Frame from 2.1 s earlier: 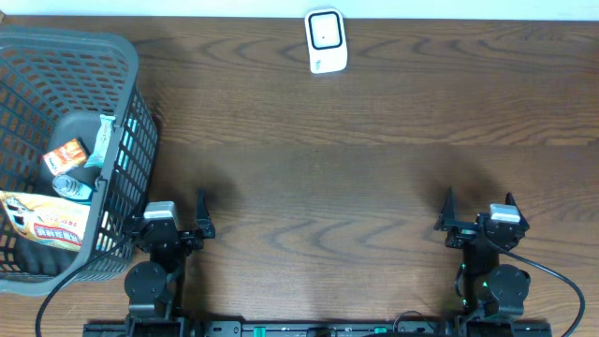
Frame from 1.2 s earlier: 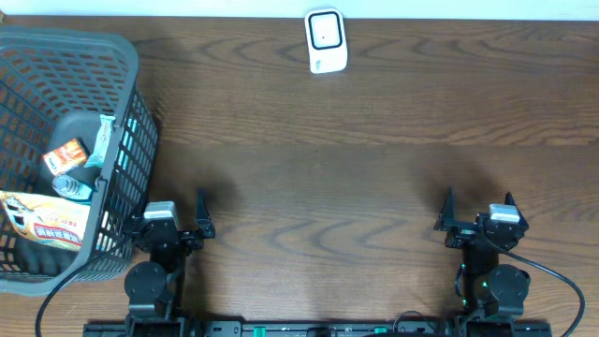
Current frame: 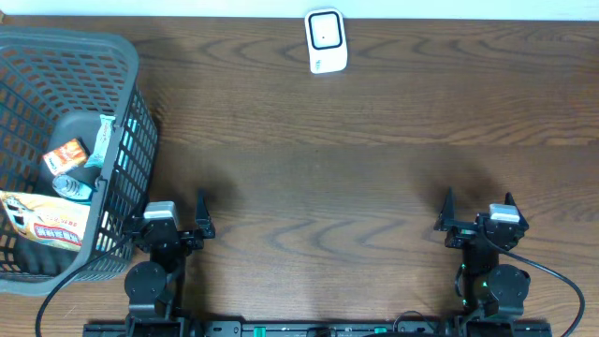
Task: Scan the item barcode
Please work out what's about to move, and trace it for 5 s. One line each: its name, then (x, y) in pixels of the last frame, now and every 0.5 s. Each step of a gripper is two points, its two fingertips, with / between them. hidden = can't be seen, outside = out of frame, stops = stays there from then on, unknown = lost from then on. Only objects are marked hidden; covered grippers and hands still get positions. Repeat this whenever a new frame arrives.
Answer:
robot's left gripper: (149, 193)/(199, 190) (149, 193)/(199, 190) (149, 193)/(199, 190) (171, 190)/(219, 195) (191, 187)/(236, 203) (198, 171)/(243, 195) (221, 171)/(257, 192) (240, 162)/(267, 190) (219, 102)/(248, 116) (22, 141)/(60, 90) (11, 208)/(31, 152)

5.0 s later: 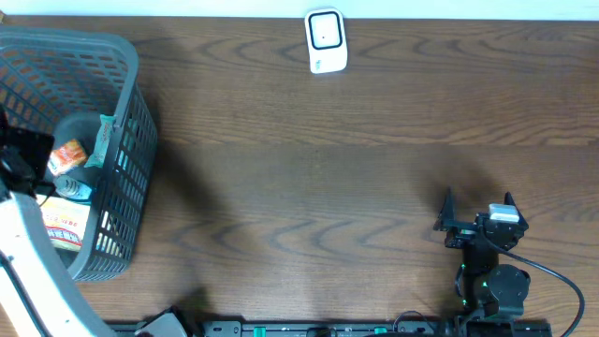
teal mouthwash bottle: (79, 190) (79, 190) (79, 187) (81, 184) (83, 181) (85, 174) (86, 165) (105, 140) (192, 135) (289, 145) (320, 150)
yellow and white snack bag: (46, 220) (46, 220) (46, 220) (62, 213) stops
robot's left gripper: (11, 208)/(31, 152) (52, 206)/(77, 160) (60, 200)/(88, 163) (66, 191)/(83, 170) (77, 191)/(95, 170) (85, 181)/(97, 167) (53, 160)/(66, 144) (8, 135)/(19, 113) (161, 114)/(175, 102) (276, 117)/(295, 111) (315, 141)/(331, 137)

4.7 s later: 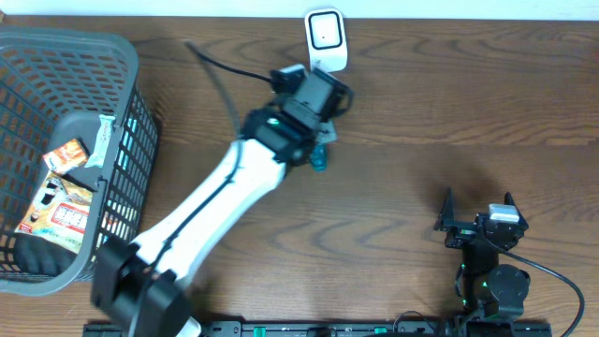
yellow and white snack bag: (62, 213) (62, 213) (62, 213) (62, 213) (62, 213) (62, 213) (62, 213) (62, 213) (58, 207) (37, 184) (44, 147)
robot's left gripper: (295, 123)/(313, 118) (314, 142)/(330, 137) (302, 143)/(346, 129) (252, 105)/(311, 99) (34, 154)/(85, 103) (19, 200)/(48, 150) (58, 224)/(90, 186) (79, 235)/(96, 214) (79, 232)/(81, 230) (7, 175)/(9, 172) (44, 132)/(46, 129)

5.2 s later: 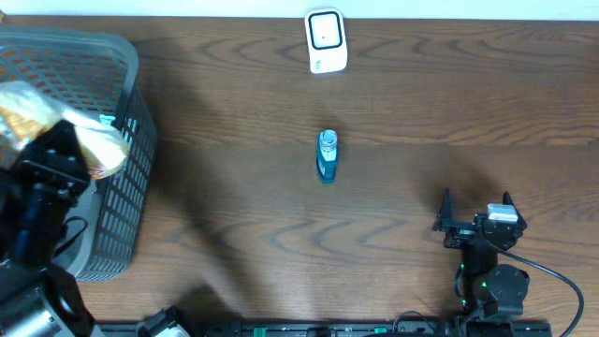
yellow and white snack bag: (58, 132) (148, 128) (239, 124) (252, 137) (252, 150) (253, 162) (260, 177) (262, 183) stops
robot's left gripper: (69, 128)/(71, 125) (180, 120)/(183, 120) (250, 137)/(253, 137) (251, 148)/(254, 148) (252, 152)/(255, 152) (253, 170)/(256, 170) (238, 185)/(272, 184) (237, 182)/(281, 183) (187, 139)/(244, 135) (96, 125)/(165, 102) (9, 144)/(76, 96)

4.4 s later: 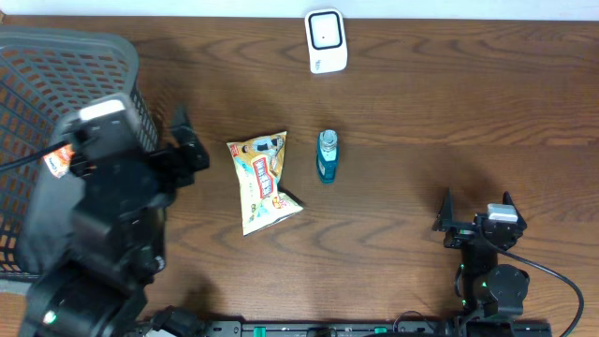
robot's left gripper: (113, 127)/(180, 107) (26, 137)/(94, 94) outside/(13, 111) outside outside/(5, 129) (12, 173)/(56, 139) (40, 171)/(84, 147) (50, 170)/(92, 149) (45, 174)/(86, 152) (48, 169)/(86, 144) (66, 167)/(89, 148)

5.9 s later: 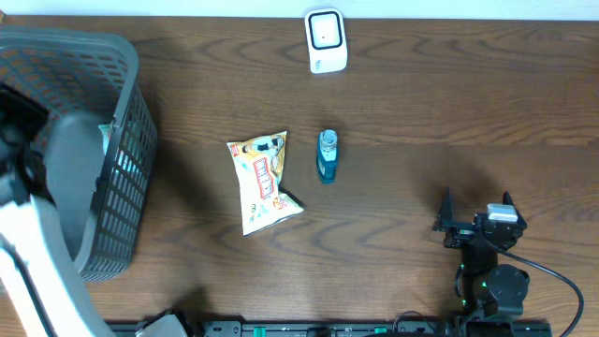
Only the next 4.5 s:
small orange packet: hidden (238, 66) hidden hidden (299, 143) (299, 144) (302, 149) stops
robot's left gripper: outside/(11, 95) (152, 65)/(178, 48) (269, 97)/(301, 91) (275, 135)/(301, 121) (278, 146)/(302, 131) (277, 148)/(301, 133) (281, 152)/(310, 135) (271, 142)/(300, 124) (236, 97)/(281, 80) (33, 115)/(86, 69)

